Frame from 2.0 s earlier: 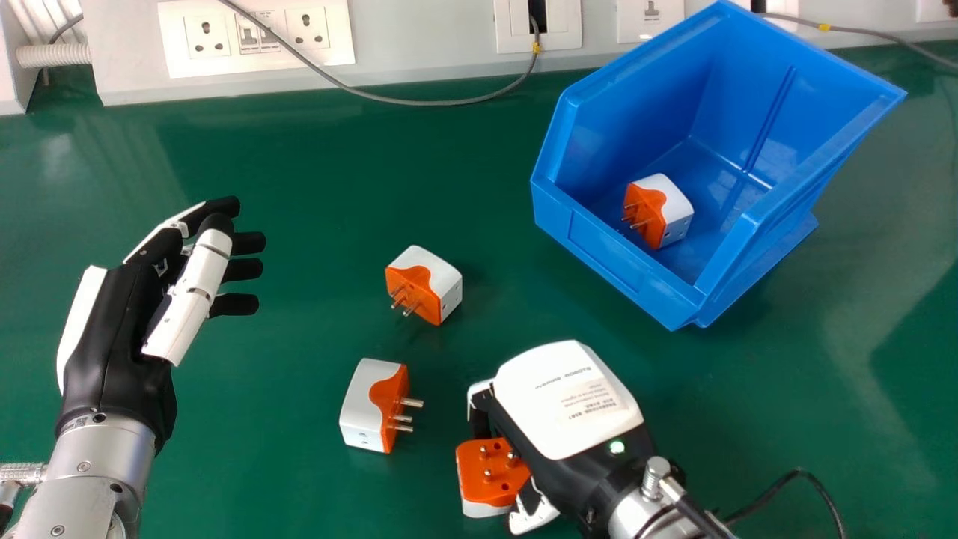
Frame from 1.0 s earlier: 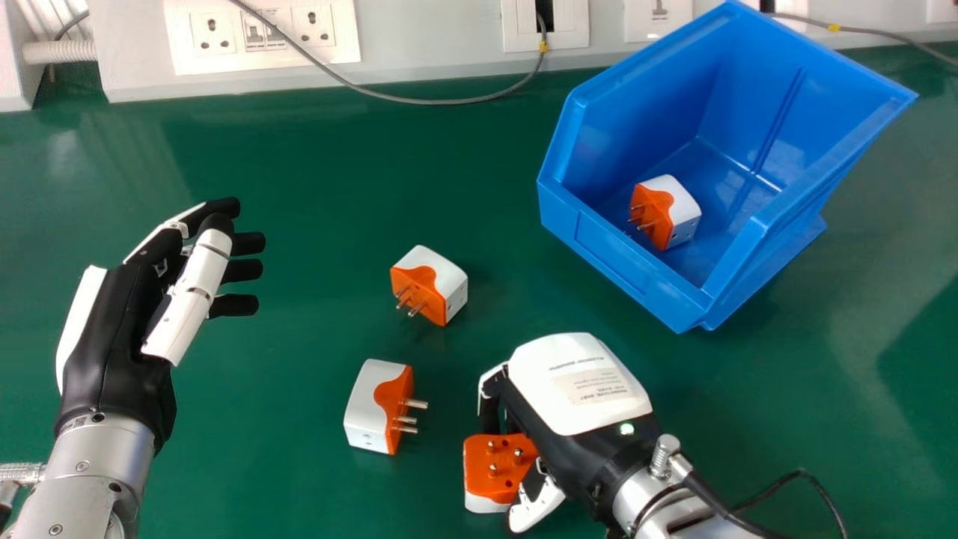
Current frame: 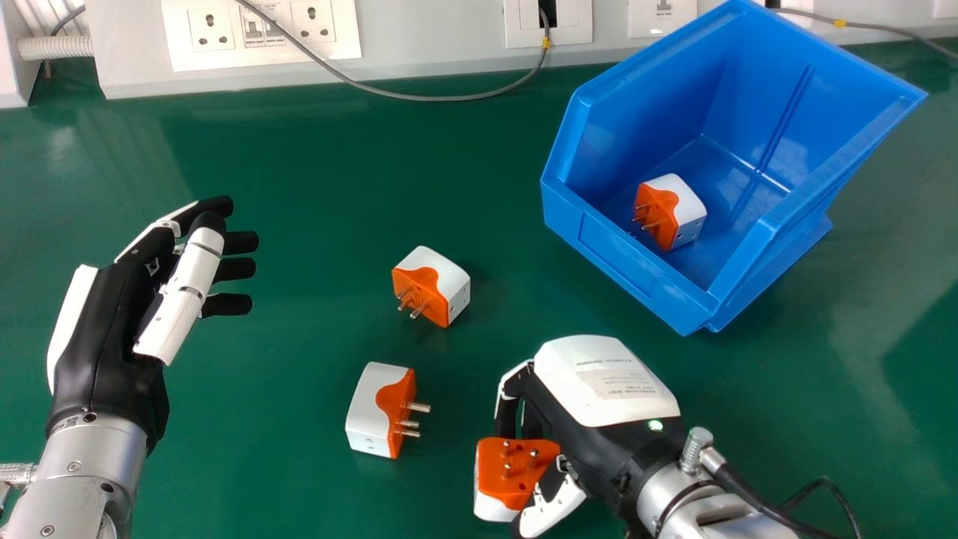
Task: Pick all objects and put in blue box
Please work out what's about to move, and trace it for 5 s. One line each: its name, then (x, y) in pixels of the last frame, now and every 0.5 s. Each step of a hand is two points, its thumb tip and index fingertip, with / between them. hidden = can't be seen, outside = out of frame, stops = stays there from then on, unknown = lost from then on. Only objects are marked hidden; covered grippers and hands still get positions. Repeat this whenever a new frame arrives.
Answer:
white and orange plug adapter: (515, 479) (522, 443) (519, 401) (536, 301) (561, 220) (600, 179) (621, 155) (631, 151) (639, 155) (645, 157) (671, 145)
right robot hand: (519, 533)/(506, 434) (522, 497)/(515, 400) (518, 455)/(516, 356) (533, 354)/(532, 255) (557, 272)/(556, 176) (592, 230)/(596, 138) (612, 206)/(623, 115) (621, 200)/(635, 112) (630, 201)/(645, 117) (635, 201)/(654, 119) (660, 189)/(681, 110)

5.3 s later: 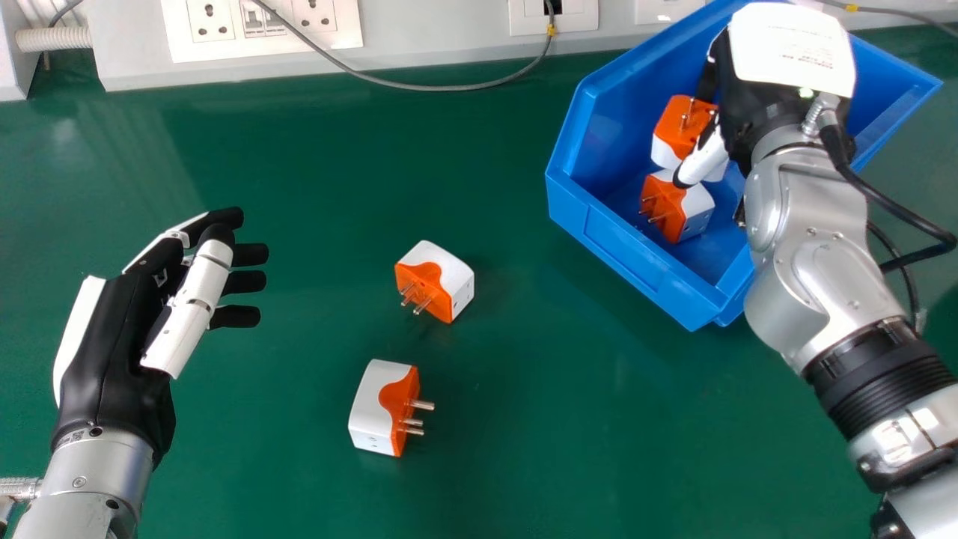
white and orange plug adapter: (690, 136) (700, 127) (693, 148) (685, 168) (677, 189) (635, 210) stops
white and orange plug adapter: (669, 211) (669, 211) (673, 211) (677, 211) (681, 211) (695, 199) (695, 199) (695, 199) hidden hidden (695, 199)
right robot hand: (678, 181)/(700, 102) (689, 172)/(714, 90) (686, 169)/(724, 75) (684, 166)/(734, 60) (681, 163)/(744, 45) (687, 163)/(745, 20) (638, 115)/(723, 5) (605, 110)/(708, 9) (553, 203)/(636, 55) (511, 298)/(537, 138) (484, 382)/(455, 220)

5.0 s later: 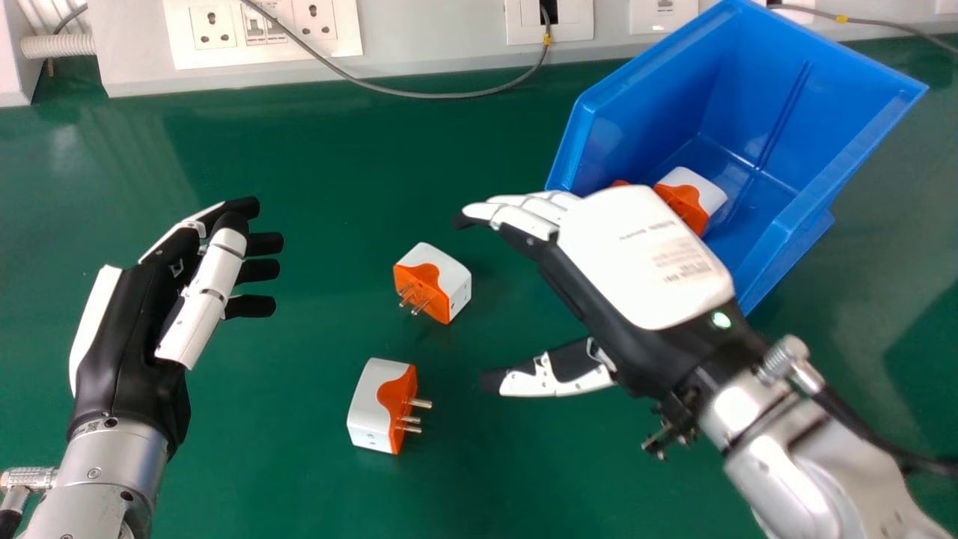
right robot hand: (484, 382)/(455, 220) (474, 356)/(407, 211) (485, 341)/(388, 216) (481, 328)/(368, 228) (481, 320)/(370, 237) (479, 323)/(374, 245) (476, 329)/(376, 252) (476, 333)/(379, 260) (477, 336)/(381, 265) stops

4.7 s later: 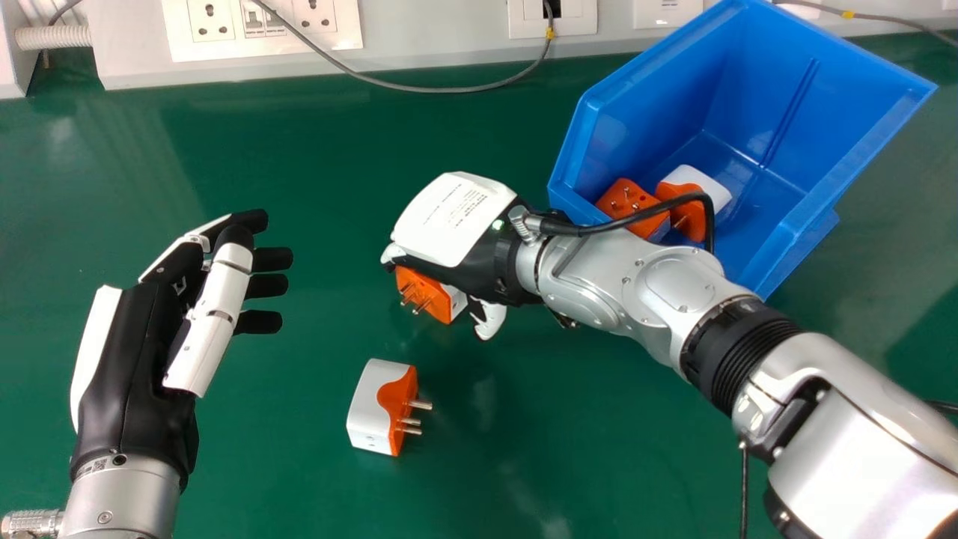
white and orange plug adapter: (433, 283) (433, 283) (433, 283) (445, 293) (457, 304) (477, 316) (479, 316) (482, 316) (475, 318) (475, 320) (479, 310)
right robot hand: (481, 337)/(386, 266) (477, 334)/(385, 264) (474, 340)/(385, 269) (474, 345)/(399, 280) (474, 350)/(413, 290) (485, 368)/(428, 301) (487, 369)/(431, 303) (489, 369)/(435, 304) (478, 370)/(429, 302) (477, 371)/(430, 302) (481, 360)/(434, 291)

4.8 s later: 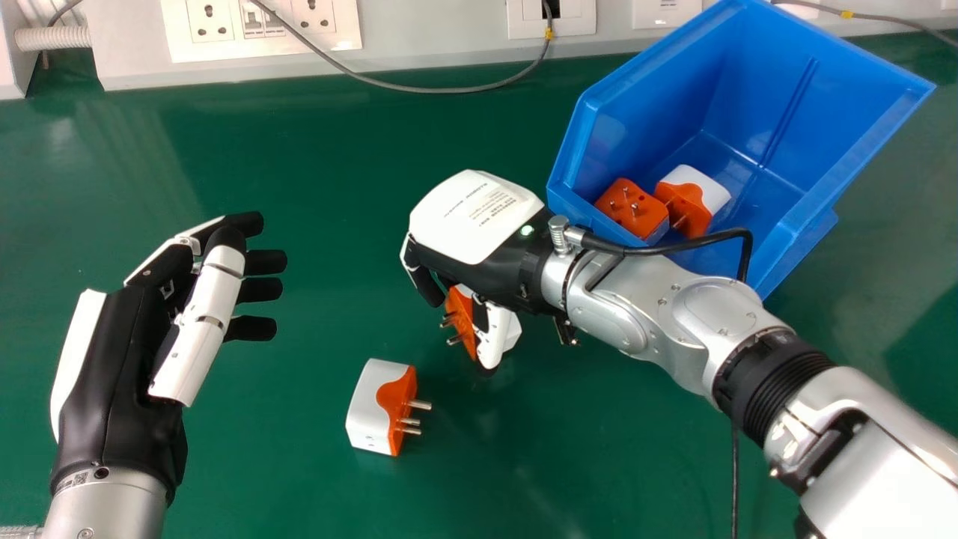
white and orange plug adapter: (482, 320) (474, 295) (469, 269) (464, 238) (472, 215) (492, 202) (525, 191) (610, 188) (696, 185) (736, 175) (745, 159)
left robot hand: (229, 235)/(259, 222) (230, 232)/(260, 220) (232, 229)/(260, 217) (231, 228)/(258, 217) (230, 227)/(255, 217) (226, 222)/(251, 213) (222, 218)/(246, 209) (218, 218)/(244, 209) stops
right robot hand: (485, 370)/(437, 302) (476, 344)/(430, 274) (471, 322)/(420, 245) (464, 294)/(414, 209) (472, 276)/(423, 184) (494, 266)/(442, 167) (526, 258)/(475, 154) (603, 251)/(568, 154) (680, 244)/(662, 154) (713, 228)/(706, 142) (716, 205)/(717, 123)

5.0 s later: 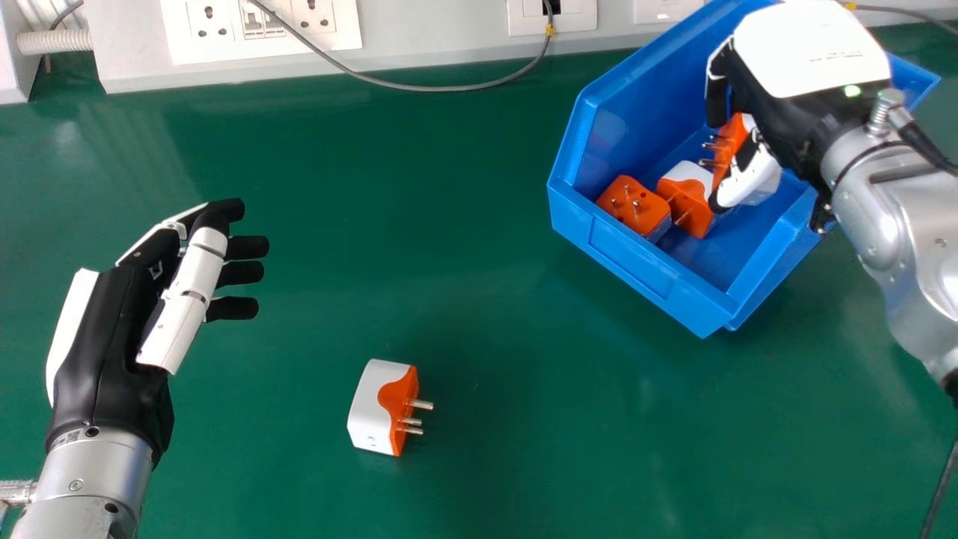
white and orange plug adapter: (745, 159) (748, 157) (766, 156) (789, 150) (803, 145) (796, 160) (784, 181) (784, 181) (784, 181) hidden hidden
right robot hand: (716, 205)/(717, 123) (718, 204)/(716, 123) (736, 200)/(733, 119) (759, 192)/(758, 110) (769, 188)/(777, 105) (764, 182)/(777, 84) (754, 175)/(774, 57) (709, 155)/(761, 7) (671, 152)/(724, 4) (605, 193)/(675, 27) (546, 238)/(635, 52)

